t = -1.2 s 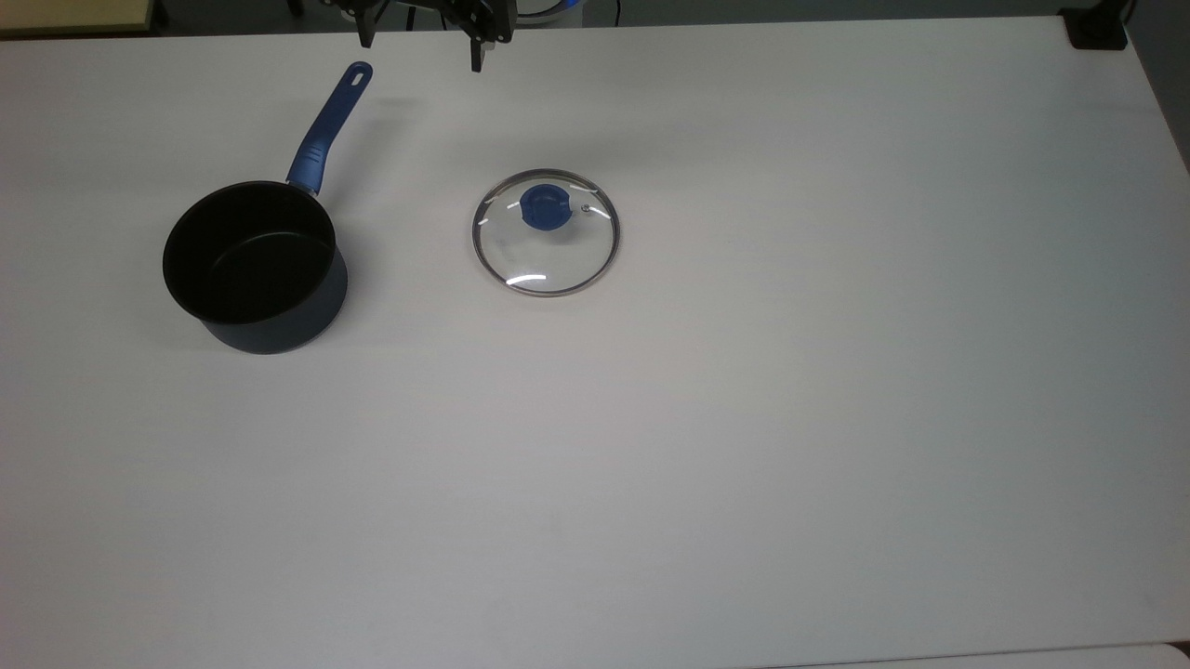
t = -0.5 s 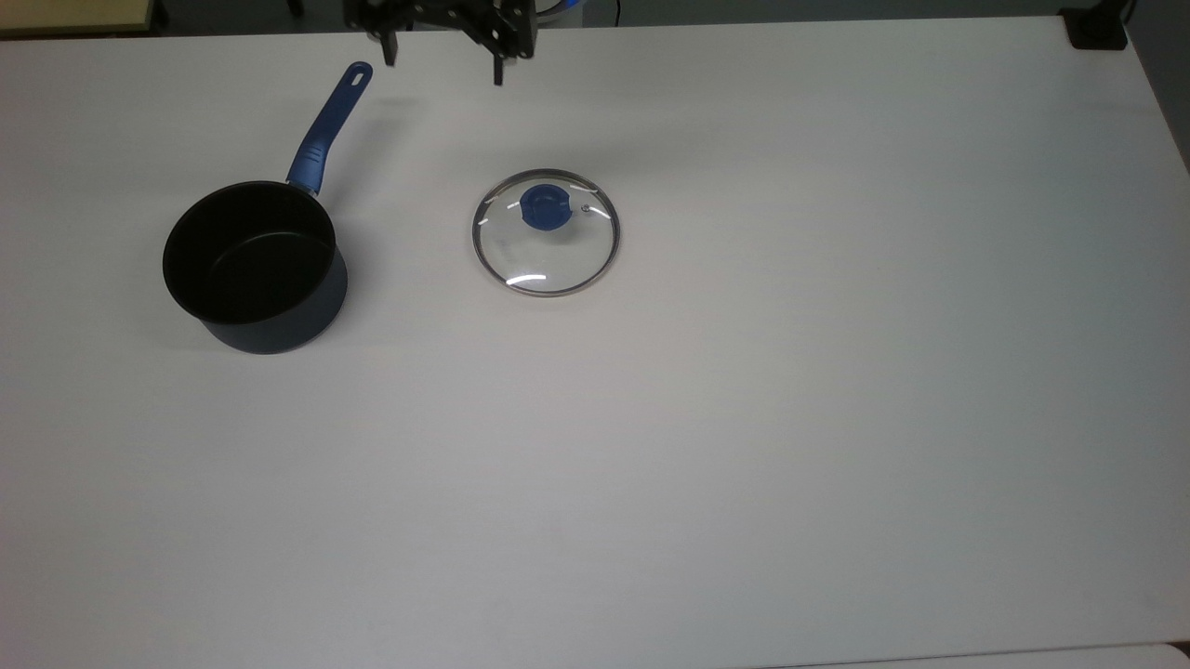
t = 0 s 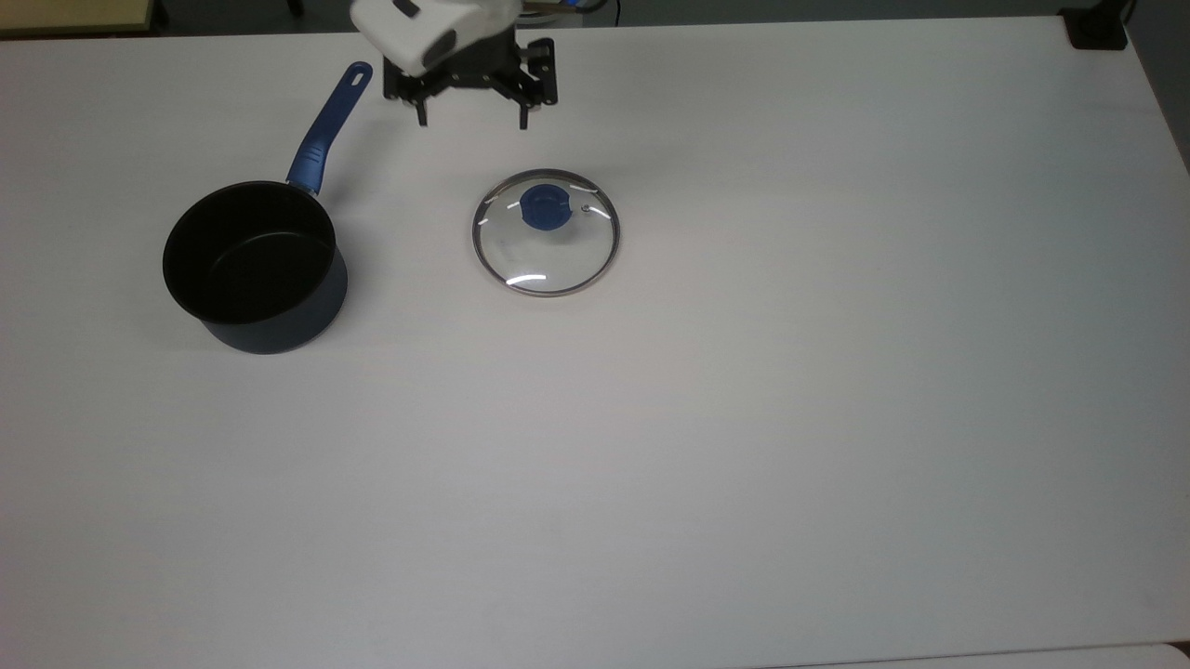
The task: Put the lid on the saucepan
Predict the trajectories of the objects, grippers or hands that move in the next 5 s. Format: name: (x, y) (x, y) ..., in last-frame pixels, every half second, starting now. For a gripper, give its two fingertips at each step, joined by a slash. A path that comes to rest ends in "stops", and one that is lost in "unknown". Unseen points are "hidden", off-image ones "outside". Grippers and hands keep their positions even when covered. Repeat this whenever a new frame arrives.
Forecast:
glass lid with blue knob: (545, 230) (545, 230) (545, 230) (552, 230) (550, 227) (488, 229) (330, 226) (259, 245) (245, 255) stops
gripper: (429, 120)/(520, 123) (479, 176)/(560, 166) (501, 209)/(578, 198) (527, 218)/(587, 208) (529, 218)/(577, 211) (454, 210)/(510, 209) (283, 198)/(342, 197) (222, 230)/(280, 230) (212, 232)/(269, 232) stops

